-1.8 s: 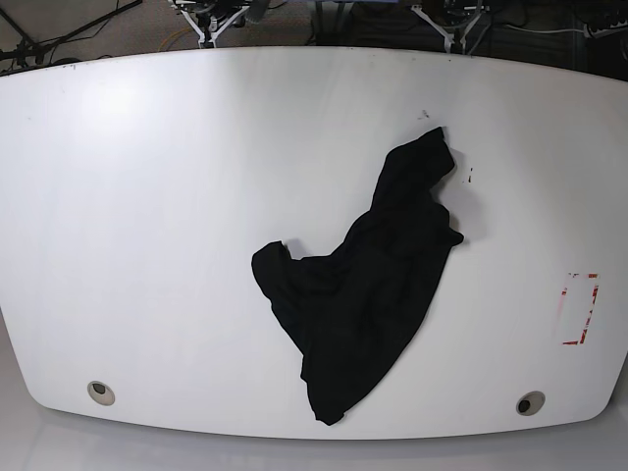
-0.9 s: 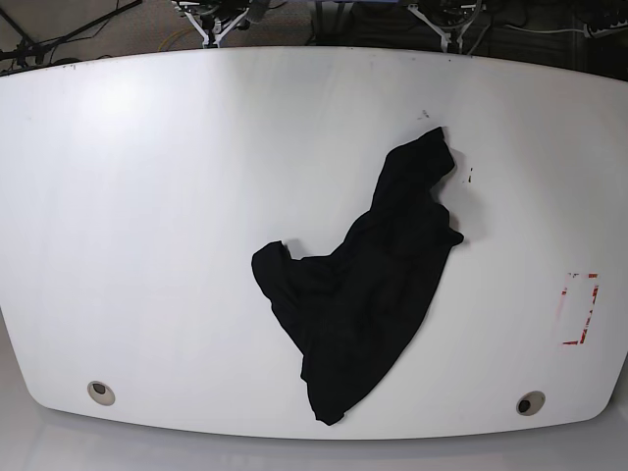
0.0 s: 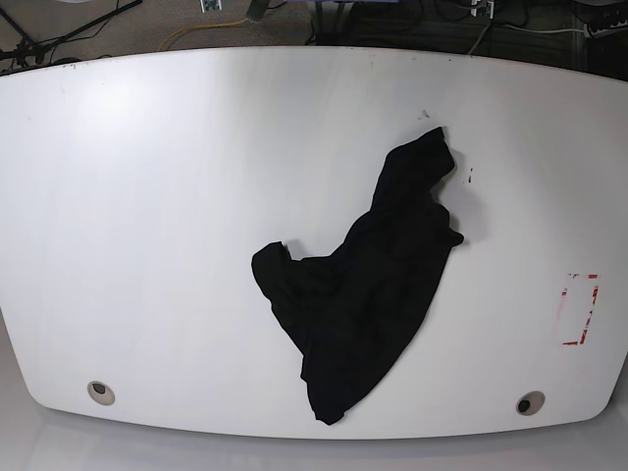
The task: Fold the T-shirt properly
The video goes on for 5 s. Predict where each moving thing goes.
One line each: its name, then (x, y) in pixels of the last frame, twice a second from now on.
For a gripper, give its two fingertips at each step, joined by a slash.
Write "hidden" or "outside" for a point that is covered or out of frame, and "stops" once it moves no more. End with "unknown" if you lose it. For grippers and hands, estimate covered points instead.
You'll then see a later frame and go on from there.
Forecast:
black T-shirt: (367, 281) (367, 281) (367, 281) (367, 281) (367, 281) (367, 281) (367, 281) (367, 281) (390, 266) (414, 251) (433, 235)
robot's left gripper: (482, 4)/(463, 1) (510, 1)/outside (547, 32)/(525, 28) (547, 67)/(524, 62) (529, 111)/(493, 104) (508, 152)/(473, 145) (468, 167)/(435, 159) (441, 174)/(423, 169) (457, 161)/(456, 161) (531, 147)/(530, 147) (550, 125)/(549, 125)
robot's right gripper: outside outside outside (177, 50)/(164, 50) (190, 106)/(177, 107) (197, 150)/(184, 152) (192, 175)/(179, 177) (183, 183)/(170, 186) (203, 224)/(190, 229) (284, 250)/(248, 267) (330, 290)/(297, 299)

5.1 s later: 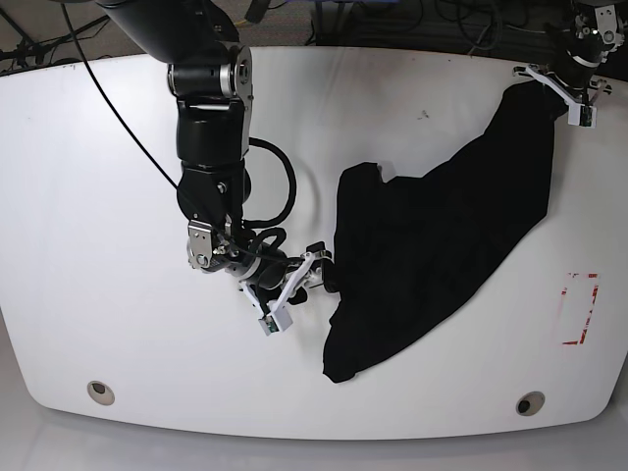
black T-shirt: (437, 232) (437, 230) (439, 227) (433, 220) (408, 206) (394, 201) (392, 205) (391, 207) (391, 207) (387, 207) (385, 207)
robot's left gripper: (549, 123)/(548, 123) (543, 117)/(542, 117) (542, 117)/(541, 117) (542, 118)/(541, 118) (534, 130)/(533, 130) (526, 132)/(525, 132) (526, 132)/(525, 131) (526, 132)/(525, 131) (526, 132)/(525, 132) (526, 132)/(525, 132) (528, 138)/(526, 137)
robot's right gripper: (336, 295)/(304, 303) (352, 309)/(323, 311) (376, 284)/(350, 287) (375, 258)/(374, 259) (333, 221)/(332, 222) (302, 227)/(273, 236) (305, 244)/(278, 248) (284, 265)/(258, 264) (298, 271)/(286, 270) (287, 272)/(270, 272) (278, 269)/(276, 269)

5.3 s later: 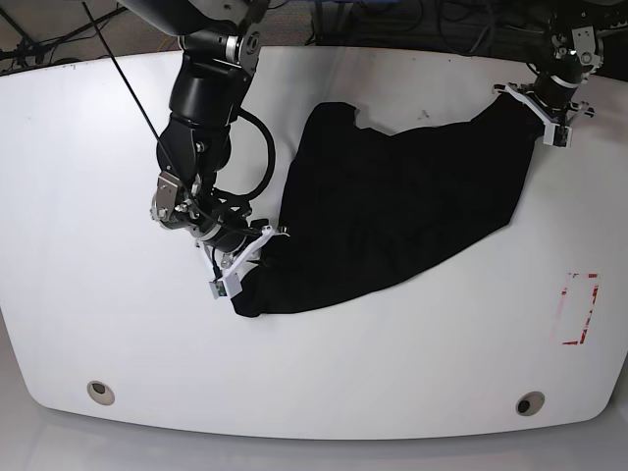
black T-shirt: (385, 206) (371, 208) (370, 251) (427, 366) (363, 371) (362, 287) (370, 246) (374, 221) stops
robot's left gripper: (530, 146)/(529, 146) (545, 192)/(544, 191) (575, 267)/(574, 267) outside outside (577, 245)/(576, 245) (562, 176)/(561, 175) (559, 167)/(558, 166) stops
robot's right gripper: (275, 265)/(273, 265) (238, 284)/(236, 284) (189, 351)/(186, 352) outside (152, 453)/(149, 454) (171, 266)/(169, 267) (183, 164)/(181, 164) (195, 159)/(180, 164) (195, 124)/(163, 126) (229, 105)/(197, 108) (256, 104)/(234, 108)

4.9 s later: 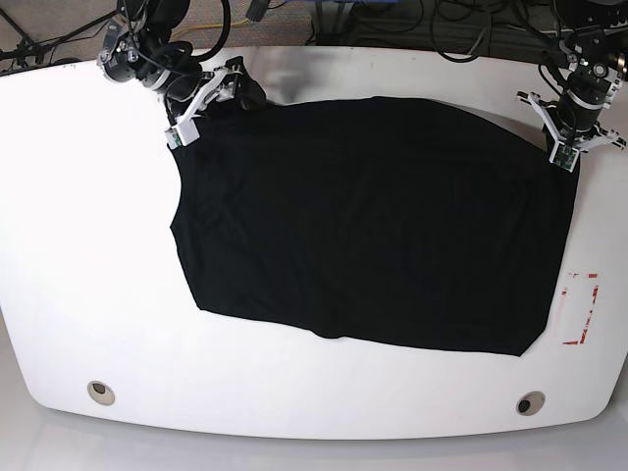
black T-shirt: (374, 221) (372, 219) (371, 219) (370, 221) (370, 235) (370, 247) (366, 251) (362, 254) stops
robot's left gripper: (557, 166)/(556, 166) (557, 166)/(556, 166) (567, 183)/(566, 182) (568, 207)/(567, 206) (571, 239)/(570, 239) (568, 269)/(567, 269) (562, 285)/(543, 280) (605, 327)/(570, 320) outside/(595, 325) outside/(595, 331) outside/(615, 332)
robot's right gripper: (258, 106)/(228, 112) (245, 96)/(243, 97) (235, 74)/(233, 75) (237, 87)/(235, 88) (230, 131)/(228, 132) (226, 168)/(224, 169) (217, 180)/(216, 180) (217, 180)/(216, 181) (212, 177)/(211, 177) (218, 179)/(216, 179) (218, 179)/(217, 179)

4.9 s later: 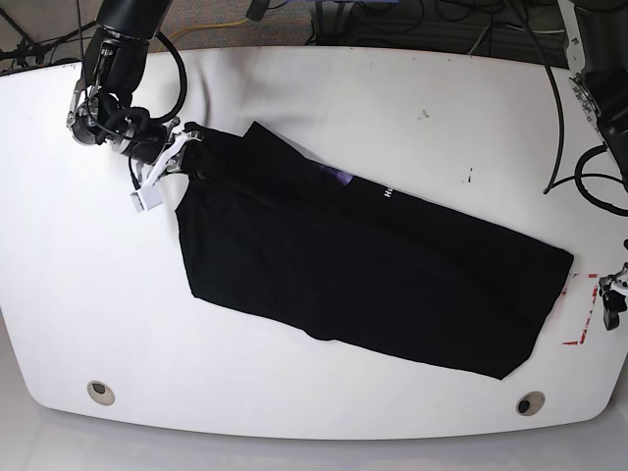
black T-shirt: (359, 255) (359, 255) (359, 255) (359, 255) (359, 255) (359, 254) (361, 250) (359, 217) (355, 178) (353, 160) (355, 155)
robot's left gripper: outside/(618, 335) outside/(597, 329) (593, 284)/(554, 282) (581, 285)/(541, 282) (575, 274)/(536, 272) (565, 273)/(545, 270) (554, 261)/(551, 260) (548, 195)/(545, 194) (539, 124)/(535, 123) (555, 105)/(530, 99) (575, 120)/(546, 115)
robot's right gripper: (218, 179)/(216, 179) (218, 180)/(216, 180) (218, 189)/(199, 195) (193, 176)/(164, 186) (213, 156)/(183, 165) (222, 154)/(221, 154) (216, 151)/(215, 152) (176, 139)/(174, 139) (160, 116)/(159, 116) (164, 96)/(145, 102) (151, 133)/(115, 141)

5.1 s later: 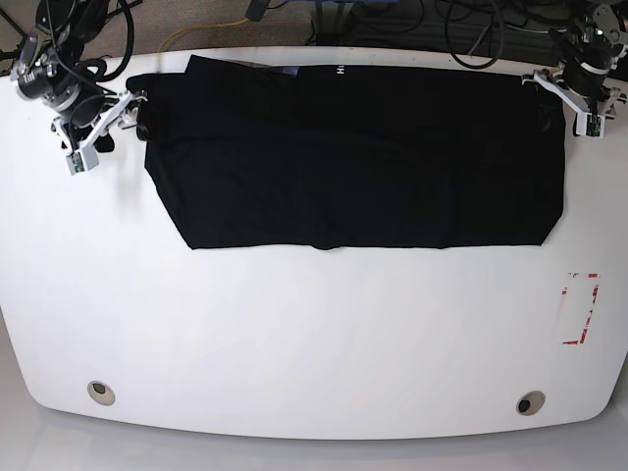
black T-shirt: (355, 154) (355, 154) (355, 154) (355, 154) (355, 155) (355, 160) (354, 172) (347, 153) (340, 135) stops
robot's left gripper: (578, 138)/(548, 133) (587, 188)/(556, 184) (591, 213)/(561, 211) (573, 237)/(545, 237) (562, 245)/(535, 245) (543, 247)/(542, 247) (553, 261)/(552, 261) (563, 236)/(561, 236) (560, 189)/(558, 189) (577, 186)/(543, 174) (565, 203)/(532, 192)
robot's right gripper: (151, 148)/(115, 157) (165, 230)/(131, 234) (201, 250)/(170, 251) (211, 248)/(208, 248) (211, 247)/(208, 247) (206, 256)/(203, 256) (191, 257)/(188, 258) (180, 229)/(177, 230) (186, 176)/(182, 178) (184, 165)/(143, 178) (206, 206)/(170, 216)

